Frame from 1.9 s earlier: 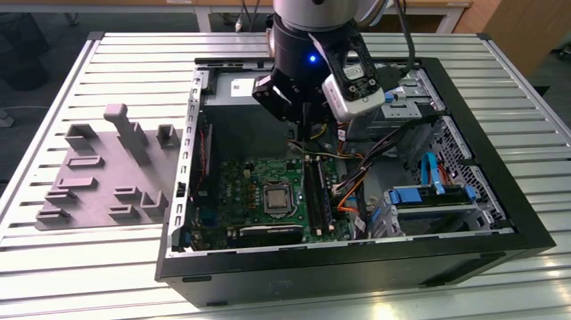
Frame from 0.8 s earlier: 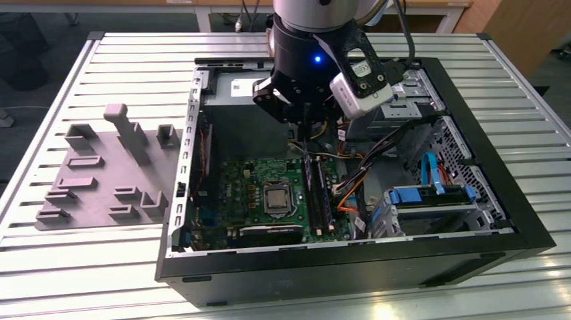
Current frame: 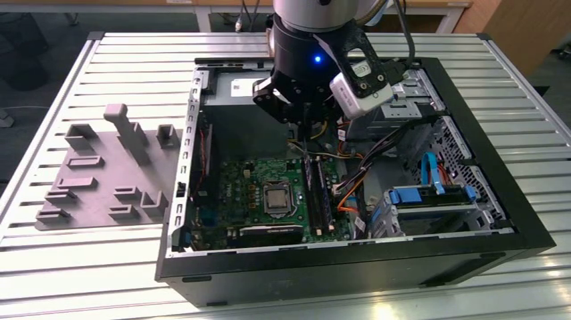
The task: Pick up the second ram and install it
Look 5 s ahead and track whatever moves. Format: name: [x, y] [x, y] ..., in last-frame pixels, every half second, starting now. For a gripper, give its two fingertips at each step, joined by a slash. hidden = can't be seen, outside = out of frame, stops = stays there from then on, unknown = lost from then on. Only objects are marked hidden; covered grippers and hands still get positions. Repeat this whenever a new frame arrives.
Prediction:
black RAM stick: [306, 134] [307, 136] [309, 138] [310, 140] [311, 142] [311, 146] [310, 150] [310, 154] [309, 159] stops
gripper: [304, 142]/[301, 142] [307, 142]/[304, 142] [308, 142]/[306, 142] [309, 144]/[306, 144] [309, 147]/[306, 147] [309, 149]/[307, 149] [309, 151]/[306, 152] [309, 155]/[306, 155] [308, 158]/[306, 159] stops

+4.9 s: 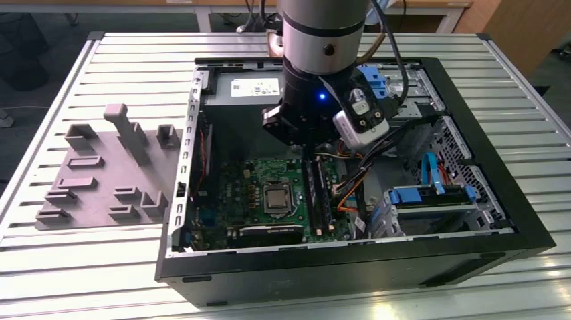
black RAM stick: [310, 162] [312, 165] [314, 169] [312, 173] [311, 176] [312, 178] [313, 180] [312, 183] [312, 186] stops
gripper: [309, 160]/[307, 160] [313, 162]/[310, 162] [313, 165]/[310, 165] [312, 168]/[309, 168] [311, 170]/[309, 171] [312, 170]/[310, 171] [313, 173]/[311, 173] [313, 175]/[311, 176] [313, 177]/[310, 177] stops

